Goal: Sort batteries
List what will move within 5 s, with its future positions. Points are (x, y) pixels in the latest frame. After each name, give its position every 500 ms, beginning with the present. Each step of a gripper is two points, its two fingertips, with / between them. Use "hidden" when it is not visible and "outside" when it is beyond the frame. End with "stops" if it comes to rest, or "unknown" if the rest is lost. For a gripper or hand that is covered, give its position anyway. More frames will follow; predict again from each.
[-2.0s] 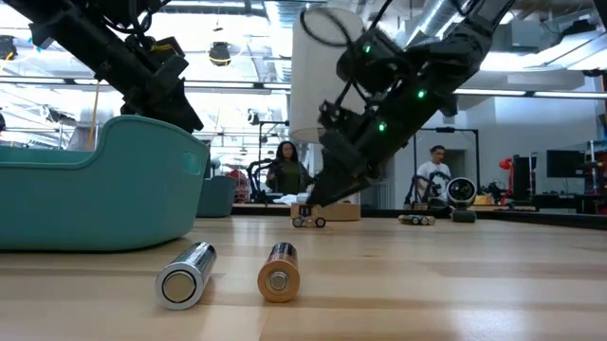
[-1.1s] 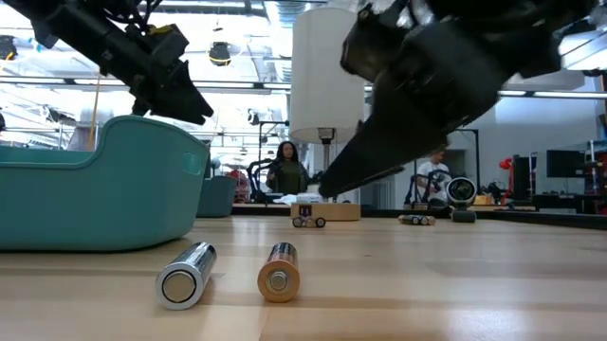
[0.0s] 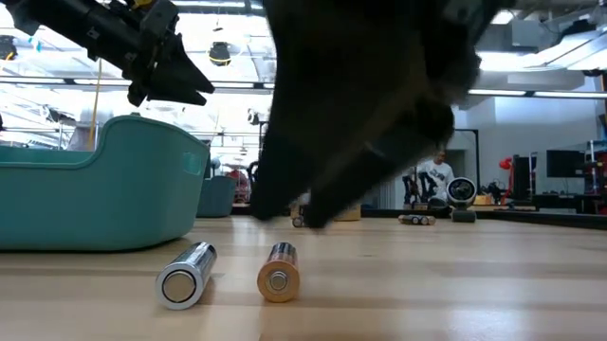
silver Energizer battery: (189, 274) (152, 270) (115, 267) (129, 270) (158, 275) (179, 279) (195, 281) stops
robot's right gripper: (258, 220)/(312, 227) (261, 308)/(316, 277) (463, 8)/(407, 56) outside outside outside outside outside outside outside outside

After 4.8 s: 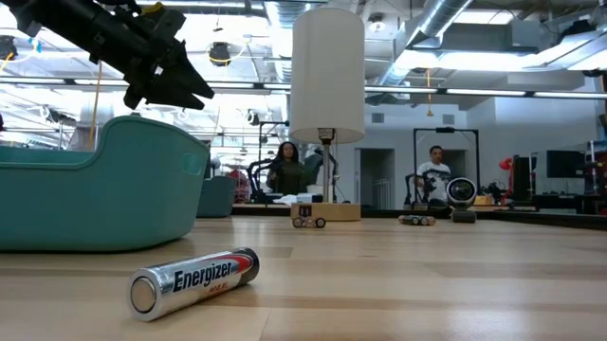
robot's right gripper: outside outside outside outside outside outside outside/(589, 205) outside outside outside outside

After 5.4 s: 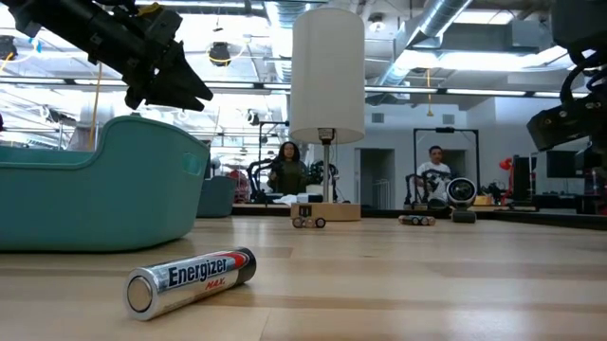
copper and black battery: hidden hidden hidden (363, 132) (267, 121) (243, 127) (219, 132) hidden hidden hidden hidden
table lamp with white shade: (327, 112) (327, 112) (327, 112) (327, 112) (327, 112) (328, 112) (328, 112) (329, 112) (327, 112) (327, 112) (354, 118)
robot's left gripper: (204, 104)/(212, 96) (204, 105)/(212, 96) (204, 105)/(212, 97) (209, 99)/(218, 90) (203, 97)/(214, 90) (196, 85)/(207, 78) (192, 84)/(202, 77) (193, 93)/(204, 87) (190, 99)/(201, 93) (192, 88)/(202, 83) (192, 100)/(202, 96)
robot's right gripper: outside outside (500, 172)/(499, 173) (352, 117)/(352, 118) (245, 107)/(246, 108) (210, 136)/(211, 137) (198, 134)/(200, 135) (201, 135)/(212, 137) (204, 125)/(212, 127) (195, 124)/(202, 127) (271, 119)/(275, 121)

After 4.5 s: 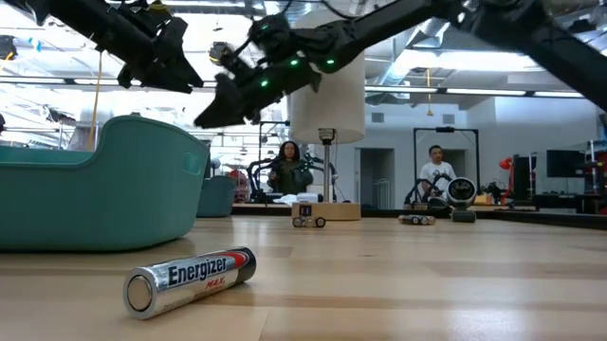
teal plastic basket: (91, 189) (91, 189) (91, 189) (91, 189) (91, 189) (91, 189) (91, 189) (91, 189) (90, 186) (84, 169) (79, 152)
table lamp with white shade: (327, 112) (354, 118) (367, 120) (360, 117) (353, 114) stops
robot's left gripper: (192, 88)/(202, 83) (192, 100)/(202, 96) (170, 136)/(180, 135) (174, 134)/(185, 132) (170, 136)/(180, 134) (170, 136)/(180, 135) (97, 166)/(103, 168) (23, 170)/(9, 170) (1, 173)/outside outside outside
robot's right gripper: (195, 124)/(202, 127) (271, 119)/(275, 121) (289, 108)/(292, 109) (279, 110)/(281, 111) (277, 108)/(280, 108) (244, 100)/(245, 101) (222, 92)/(222, 93) (226, 100)/(226, 101) stops

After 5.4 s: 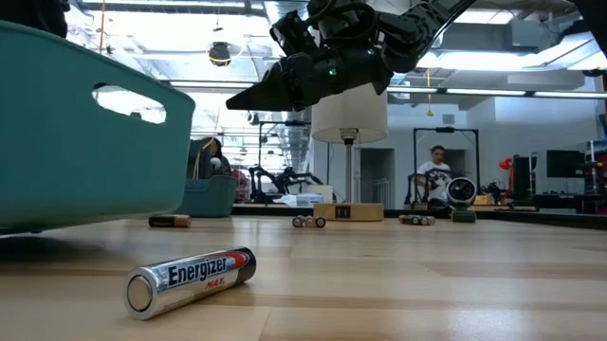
teal plastic basket: (74, 138) (70, 162) (69, 166) (65, 137) (60, 127) (65, 147) (71, 167) (67, 144) (60, 116) (59, 123) (60, 137)
robot's left gripper: outside outside outside outside outside (18, 178)/outside (57, 185)/(38, 191) (60, 208)/(41, 215) (64, 219)/(48, 225) (61, 221)/(54, 224) (59, 221)/(56, 222)

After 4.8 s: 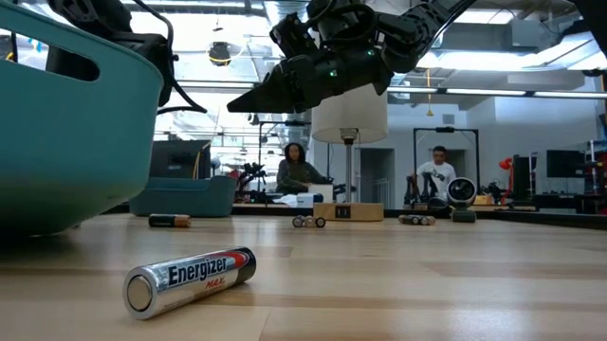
teal plastic basket: (58, 127) (63, 152) (67, 176) stops
robot's left gripper: (59, 221)/(57, 223) (60, 215)/(57, 216) (68, 193)/(65, 194) (83, 156)/(81, 156) (91, 94)/(87, 92) (49, 121)/(34, 114) (66, 126)/(39, 112) (131, 105)/(120, 101) (148, 99)/(139, 98) stops
robot's right gripper: (228, 107)/(227, 108) (228, 107)/(227, 108) (228, 107)/(227, 108) (229, 109)/(229, 110) (235, 118)/(236, 118) (236, 118)/(237, 119) (263, 160)/(259, 159) (315, 195)/(311, 195) (317, 208)/(315, 207) (319, 210)/(316, 209) (329, 219)/(312, 209)

